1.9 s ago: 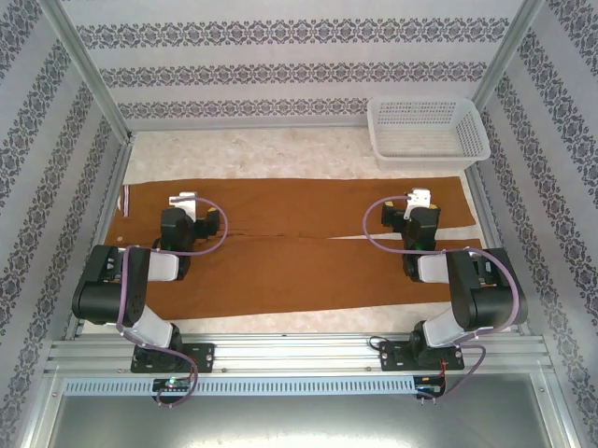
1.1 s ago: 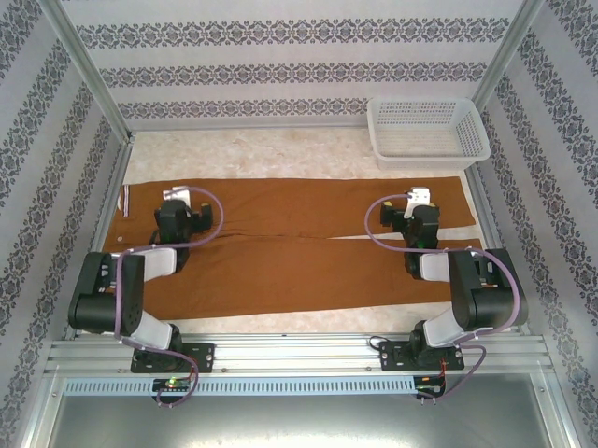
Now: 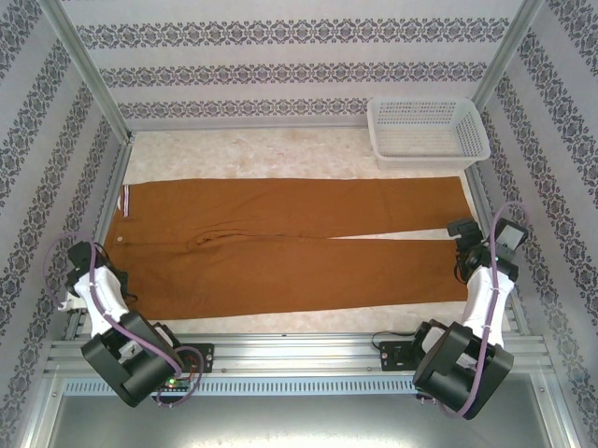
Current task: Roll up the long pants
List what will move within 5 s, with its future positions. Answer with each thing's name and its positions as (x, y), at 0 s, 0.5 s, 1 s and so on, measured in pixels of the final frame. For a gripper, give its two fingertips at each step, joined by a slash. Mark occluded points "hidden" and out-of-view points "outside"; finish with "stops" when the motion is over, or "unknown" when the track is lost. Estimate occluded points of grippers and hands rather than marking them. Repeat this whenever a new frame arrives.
brown long pants: (285, 246) (285, 246) (285, 245) (285, 245) (285, 243) (285, 228) (295, 211) (299, 197) (297, 193) stops
robot's left gripper: (113, 328)/(116, 293) (113, 327)/(115, 295) (111, 320)/(113, 288) (113, 318)/(115, 285) (114, 300)/(114, 298) (112, 278)/(112, 278) (106, 239)/(106, 239) (120, 190)/(120, 190) (122, 180)/(126, 168) (109, 185)/(114, 169) (158, 172)/(159, 172)
robot's right gripper: (454, 229)/(463, 259) (456, 251)/(458, 281) (465, 274)/(466, 305) (452, 292)/(453, 317) (454, 309)/(454, 309) (472, 268)/(472, 269) (468, 219)/(468, 220) (463, 176)/(463, 177) (455, 151)/(462, 162) (457, 155)/(458, 156) (441, 185)/(442, 186)

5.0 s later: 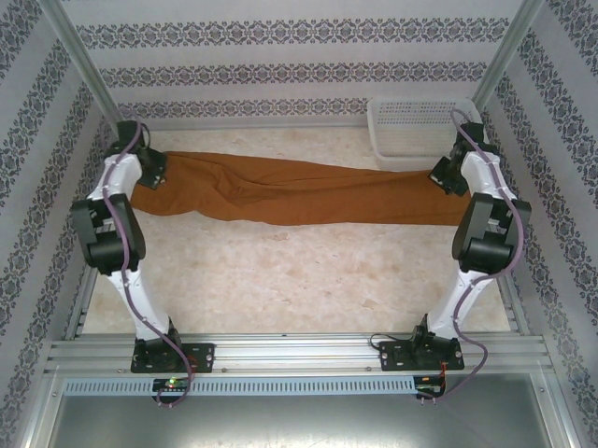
brown long pants: (294, 192) (291, 211) (287, 229) (285, 240) stops
robot's left gripper: (160, 173)/(160, 172) (168, 182)/(168, 182) (145, 216)/(145, 216) (131, 221)/(131, 221) (151, 191)/(151, 191) (154, 188)/(154, 188) (159, 188)/(159, 187) (202, 217)/(202, 217) (213, 203)/(213, 203) (216, 181)/(216, 181) (193, 163)/(210, 136)
robot's right gripper: (441, 186)/(442, 186) (438, 203)/(439, 204) (438, 230)/(439, 230) (436, 222)/(436, 222) (320, 214)/(320, 214) (256, 241)/(256, 241) (273, 198)/(274, 198) (360, 205)/(360, 205) (392, 226)/(392, 226) (399, 226)/(407, 229) (446, 217)/(476, 234)

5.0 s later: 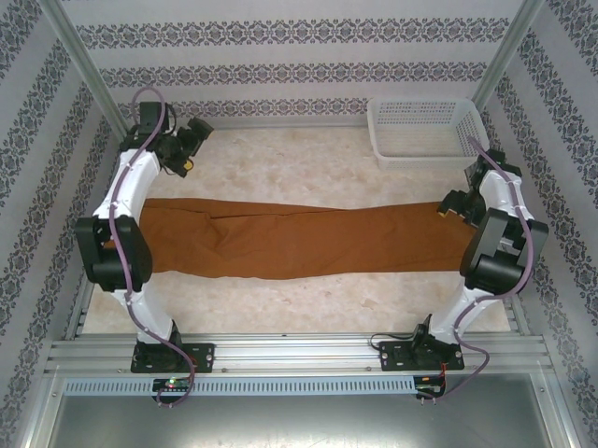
brown long pants: (285, 240) (285, 240) (301, 235) (320, 228) (340, 221) (294, 228) (267, 224) (248, 231) (251, 235) (250, 241) (248, 248)
robot's left gripper: (193, 162)/(209, 135) (200, 187)/(216, 160) (197, 184)/(213, 156) (194, 180)/(210, 152) (195, 175)/(203, 160) (194, 177)/(194, 177) (158, 142)/(159, 141) (148, 155)/(148, 154) (156, 175)/(161, 165) (215, 251)/(215, 251) (237, 198)/(238, 198)
robot's right gripper: (446, 216)/(476, 233) (459, 226)/(487, 243) (460, 239)/(472, 248) (465, 241)/(466, 242) (517, 169)/(519, 170) (368, 138)/(370, 139) (229, 156)/(230, 157) (185, 204)/(186, 204) (199, 208)/(212, 213) (310, 208)/(310, 208) (302, 263)/(303, 262)

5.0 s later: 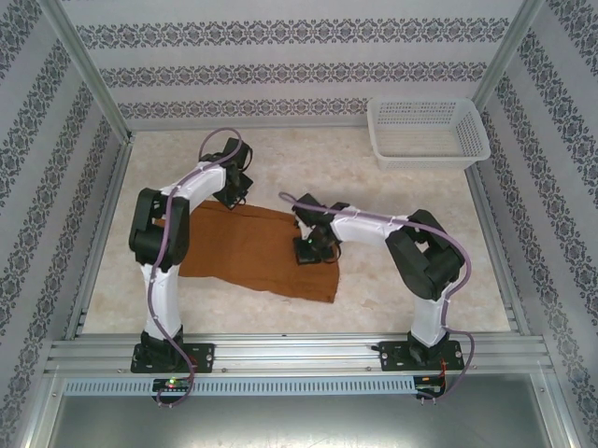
brown long pants: (248, 248) (235, 257) (233, 255) (248, 237) (264, 220) (273, 210) (273, 212) (274, 214) (273, 215) (273, 215) (271, 206)
robot's left gripper: (238, 198)/(238, 198) (228, 159)/(228, 159) (176, 230)/(176, 230) (186, 234)/(186, 234) (238, 169)/(238, 169) (272, 175)/(285, 164) (253, 171)/(276, 152) (235, 195)/(259, 173) (221, 253)/(242, 227) (214, 254)/(234, 226) (213, 255)/(232, 226)
robot's right gripper: (302, 264)/(302, 263) (263, 265)/(264, 265) (275, 229)/(275, 229) (296, 255)/(296, 255) (283, 280)/(283, 280) (263, 278)/(284, 265) (296, 281)/(310, 255) (309, 285)/(320, 255) (304, 301)/(312, 271) (300, 282)/(300, 281) (288, 254)/(288, 254)

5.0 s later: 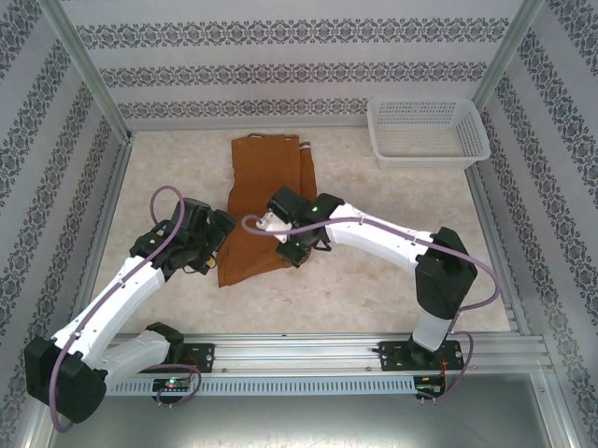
robot's left gripper: (213, 255)/(232, 226) (227, 265)/(248, 236) (234, 270)/(256, 243) (244, 233)/(245, 232) (242, 240)/(243, 239) (241, 244)/(242, 242) (223, 258)/(237, 240) (252, 243)/(252, 242) (238, 237)/(248, 225) (267, 245)/(267, 245) (228, 249)/(229, 249)
robot's right gripper: (288, 255)/(288, 254) (293, 241)/(294, 241) (296, 238)/(296, 238) (301, 238)/(302, 237) (307, 230)/(310, 229) (290, 248)/(291, 248) (290, 255)/(291, 255) stops

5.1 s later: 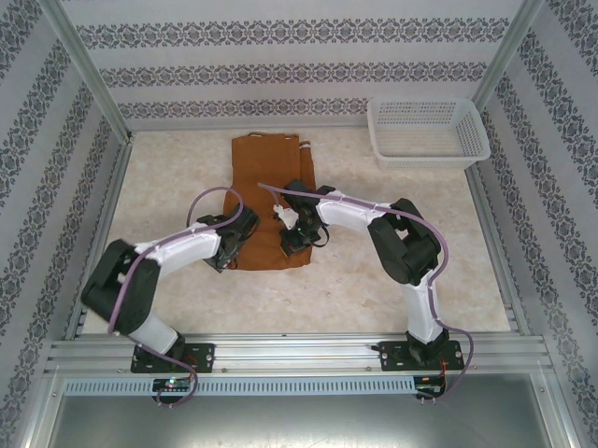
brown long pants: (270, 203) (278, 197) (278, 197) (278, 197) (277, 197) (276, 196) (276, 193) (277, 188) (278, 185) stops
robot's left gripper: (222, 253)/(222, 253) (222, 242)/(222, 242) (218, 228)/(218, 228) (254, 241)/(254, 241) (245, 245)/(245, 245) (242, 242)/(242, 242) (244, 242)/(244, 242) (242, 235)/(242, 235) (221, 201)/(238, 170) (228, 241)/(248, 212) (232, 246)/(251, 219)
robot's right gripper: (289, 253)/(289, 253) (290, 250)/(290, 250) (289, 250)/(290, 250) (289, 250)/(290, 250) (285, 250)/(288, 249) (277, 276)/(289, 255) (280, 265)/(286, 243) (276, 245)/(276, 244) (285, 231)/(286, 230) stops

